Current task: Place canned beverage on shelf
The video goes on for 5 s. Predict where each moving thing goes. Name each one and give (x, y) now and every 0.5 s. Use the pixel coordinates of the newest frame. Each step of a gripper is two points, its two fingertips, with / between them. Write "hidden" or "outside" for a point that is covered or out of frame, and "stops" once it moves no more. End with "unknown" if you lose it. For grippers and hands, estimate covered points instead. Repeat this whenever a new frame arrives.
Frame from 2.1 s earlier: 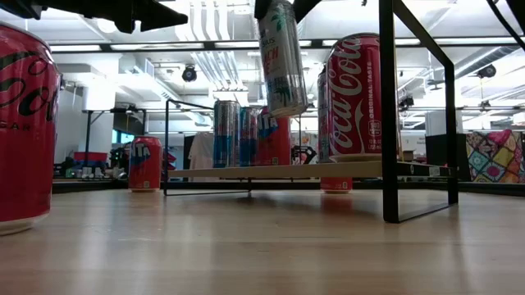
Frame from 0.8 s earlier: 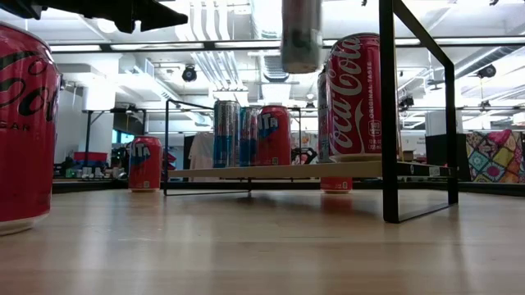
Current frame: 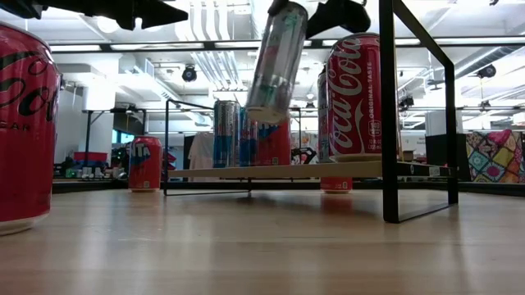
silver Celsius peach can: (277, 62) (294, 81) (302, 90) (304, 96) (304, 101) (304, 104) (304, 104) (304, 104) (303, 105) (299, 105) (297, 106)
robot's right gripper: (271, 17)/(291, 40) (284, 36)/(303, 55) (291, 44)/(310, 60) (289, 57)/(309, 70) (289, 61)/(307, 73) (288, 61)/(308, 74) (287, 61)/(307, 74) (287, 60)/(308, 74) (287, 60)/(308, 75) (281, 67)/(302, 80) (282, 65)/(304, 80)

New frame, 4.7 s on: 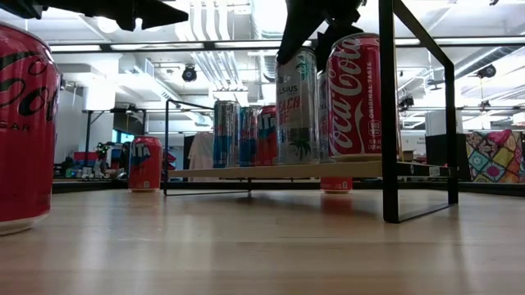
robot's left gripper: (186, 17)/(187, 17) (186, 17)/(187, 17) (186, 17)/(187, 17) (186, 16)/(187, 17) outside outside outside outside (277, 45)/(277, 44) (279, 68)/(279, 68) (280, 71)/(280, 70)
robot's right gripper: (282, 65)/(303, 79) (282, 65)/(306, 81) (280, 54)/(307, 75) (273, 25)/(299, 48) outside/(289, 18) outside outside outside outside/(330, 3) stops

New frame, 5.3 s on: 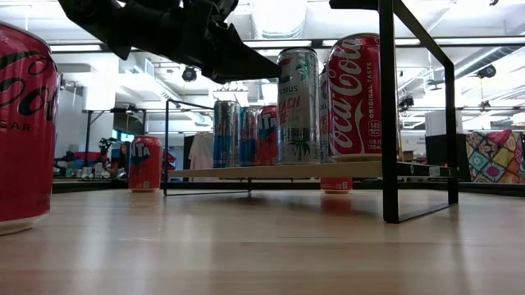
robot's left gripper: (280, 71)/(280, 70) (279, 71)/(280, 71) (280, 73)/(280, 72) (280, 73)/(280, 73) (289, 77)/(290, 76) (294, 75)/(294, 74) (301, 72)/(302, 71) (294, 72)/(295, 71) (291, 83)/(291, 82) (290, 85)/(291, 84) (296, 82)/(296, 81)

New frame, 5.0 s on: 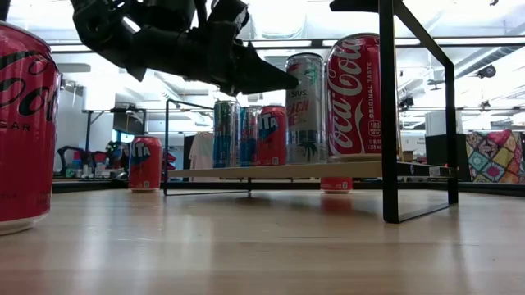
robot's left gripper: (295, 82)/(296, 82) (295, 84)/(296, 83) (278, 84)/(279, 84) (278, 81)/(280, 81) (284, 75)/(286, 75) (283, 81)/(284, 82) (285, 91)/(286, 91) (292, 82)/(293, 82) stops

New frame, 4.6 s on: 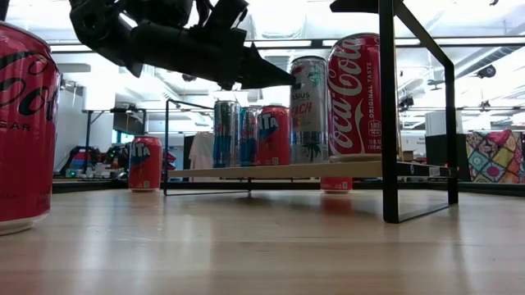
robot's left gripper: (292, 79)/(293, 79) (292, 80)/(293, 80) (292, 97)/(293, 98) (301, 94)/(302, 95) (305, 89)/(306, 90) (291, 73)/(292, 74) (237, 23)/(237, 23) (198, 5)/(199, 5) (195, 4)/(196, 3) stops
robot's right gripper: outside/(329, 8) outside/(329, 8) outside/(329, 8) outside/(329, 8) outside/(329, 8) outside/(337, 5) outside/(334, 15) outside/(325, 6) outside outside outside

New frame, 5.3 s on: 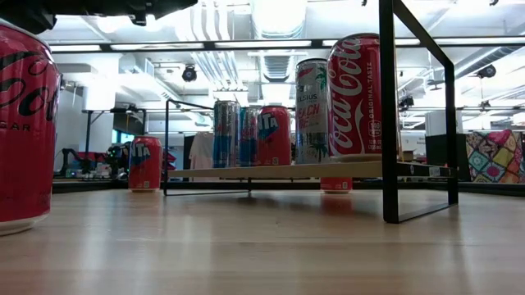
robot's left gripper: outside (196, 0)/outside (199, 3)/(199, 3) (203, 5)/(203, 4) (203, 3)/(204, 3) (203, 2)/(204, 2) (203, 2)/(204, 2) (203, 2)/(204, 2) (203, 0)/outside outside outside
robot's right gripper: outside outside outside outside outside outside outside outside outside outside outside/(248, 7)

